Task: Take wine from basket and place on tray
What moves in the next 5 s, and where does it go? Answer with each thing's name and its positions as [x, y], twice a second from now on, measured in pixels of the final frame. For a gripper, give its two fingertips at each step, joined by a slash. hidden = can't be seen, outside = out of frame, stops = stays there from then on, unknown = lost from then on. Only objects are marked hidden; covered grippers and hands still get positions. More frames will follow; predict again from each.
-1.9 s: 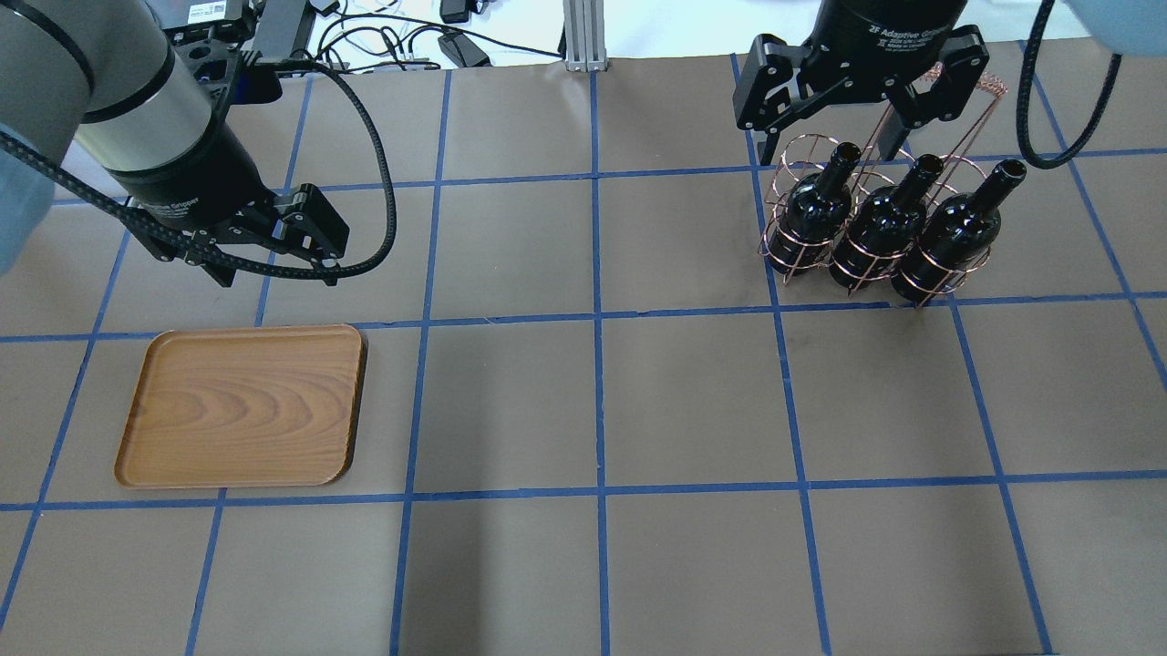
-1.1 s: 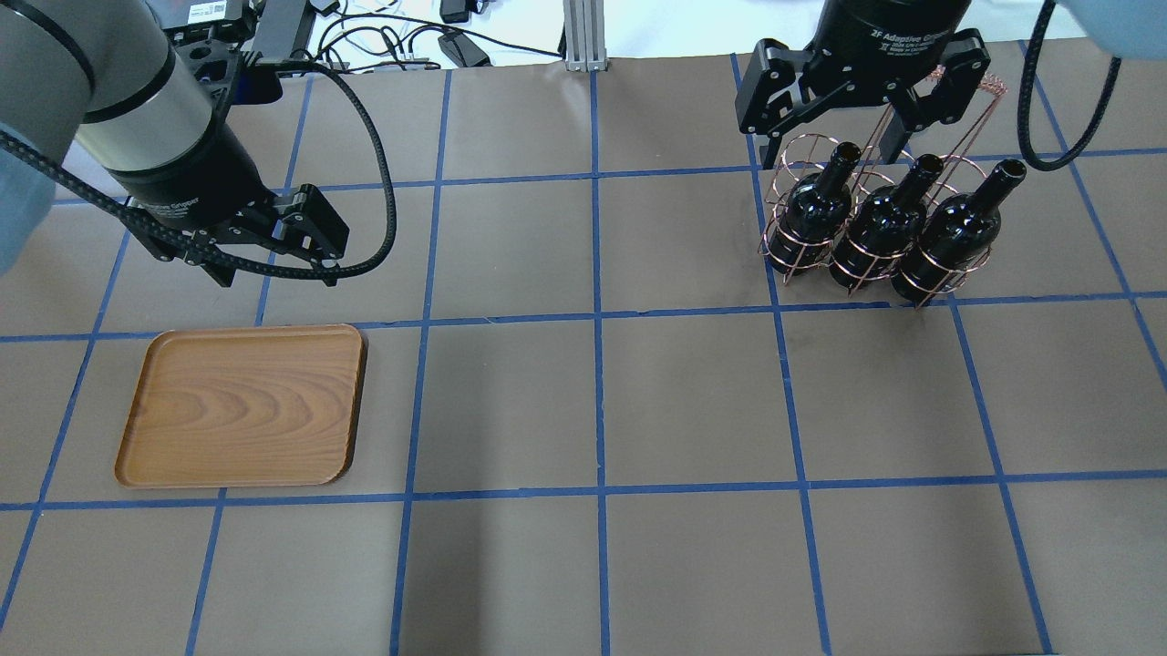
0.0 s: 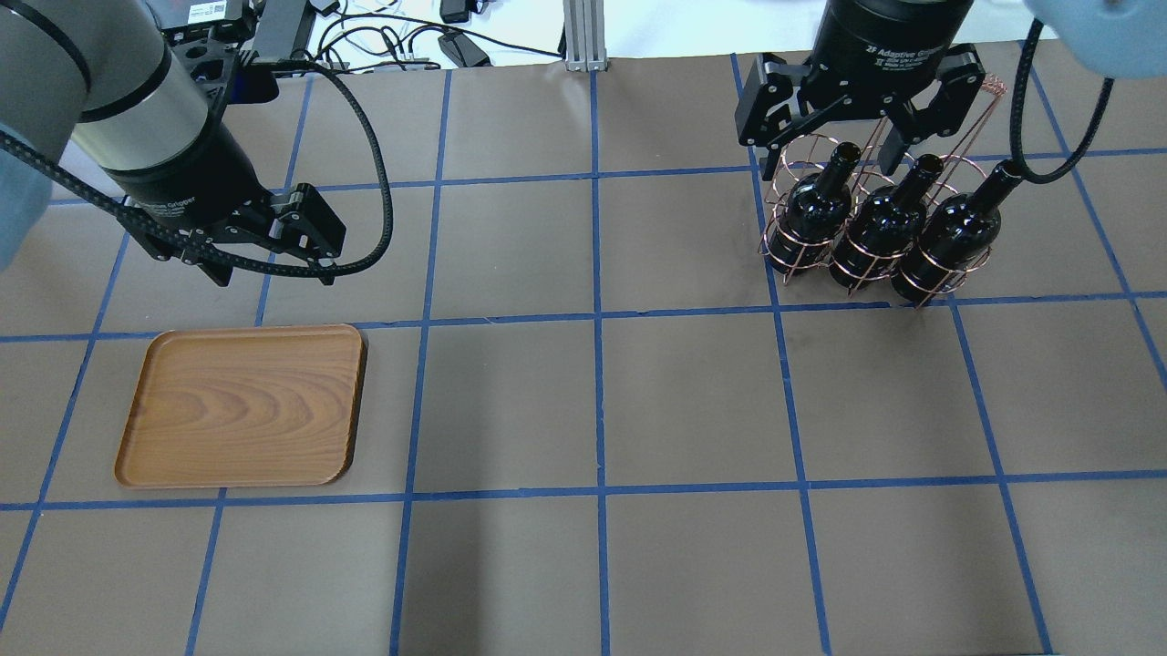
dark wine bottle: [884, 224] [884, 224] [884, 224] [884, 224] [884, 224] [884, 224] [884, 224] [884, 224] [884, 224] [887, 222] [914, 206]
robot's right gripper: [770, 172]/[879, 168] [772, 170]/[881, 166] [867, 146]/[961, 151] [883, 156]/[956, 159] [891, 169]/[947, 171] [899, 178]/[930, 180] [902, 174]/[930, 175] [897, 176]/[935, 177] [890, 185]/[941, 186] [897, 195]/[929, 196] [906, 176]/[935, 176]

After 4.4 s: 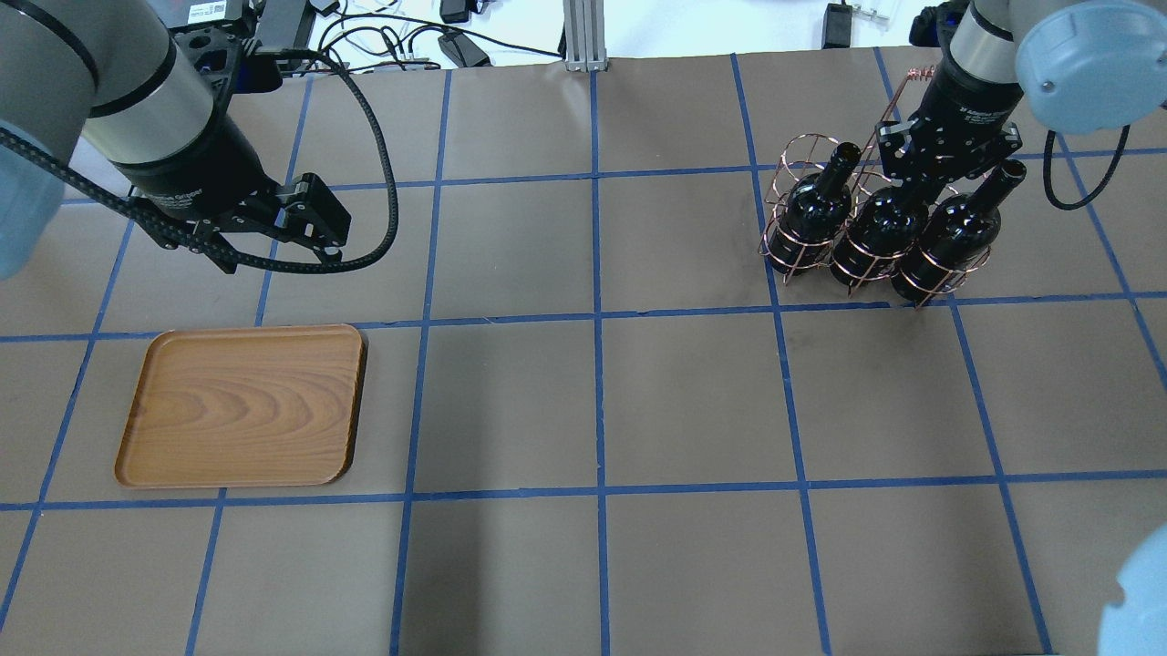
dark wine bottle: [884, 224] [911, 207] [937, 191] [853, 220] [674, 291] [607, 320] [540, 348] [514, 362] stops
robot's left gripper: [239, 265]/[334, 263] [239, 264]/[334, 262] [239, 263]/[334, 262] [236, 262]/[331, 261] [232, 261]/[327, 260] [221, 252]/[317, 251] [212, 247]/[307, 247] [213, 249]/[308, 249] [214, 249]/[309, 250] [218, 251]/[313, 252] [259, 249]/[354, 254]
robot's right gripper: [895, 195]/[932, 195] [903, 182]/[932, 182] [964, 122]/[1000, 121] [905, 149]/[948, 150] [652, 247]/[688, 254] [529, 300]/[559, 307] [508, 318]/[537, 325] [491, 334]/[519, 342] [472, 327]/[527, 343] [560, 248]/[630, 263] [800, 191]/[883, 187]

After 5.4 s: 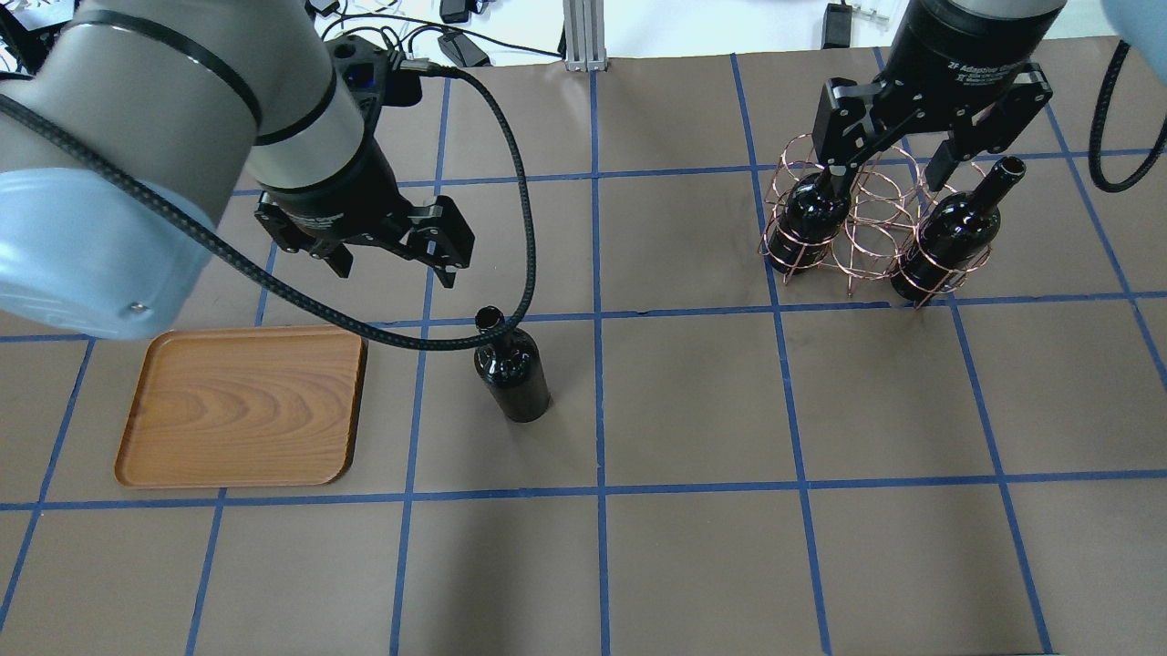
dark wine bottle: [512, 368] [512, 368] [512, 368] [512, 368] [512, 368] [512, 368] [511, 366] [483, 341] [372, 300] [294, 303] [242, 327]
robot's left gripper: [347, 267]/[442, 275] [416, 287]/[505, 301] [453, 308]/[534, 322] [456, 327]/[535, 341] [460, 329]/[531, 342] [481, 333]/[512, 338] [482, 330]/[511, 335] [463, 311]/[491, 315] [334, 246]/[364, 250] [213, 239]/[242, 245] [147, 280]/[174, 285]

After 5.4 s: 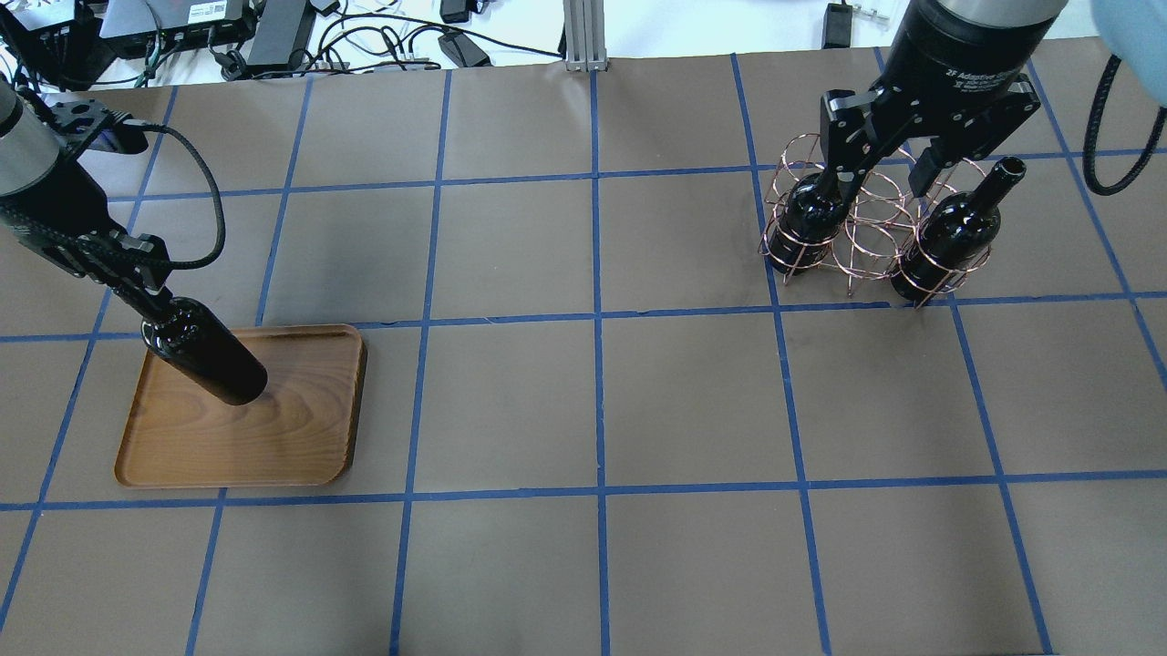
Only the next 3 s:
robot's left gripper: [137, 296]/[164, 301] [138, 301]/[163, 306] [139, 302]/[166, 307] [101, 289]/[174, 297] [83, 243]/[176, 246] [176, 216]/[278, 220] [247, 231]/[349, 236]

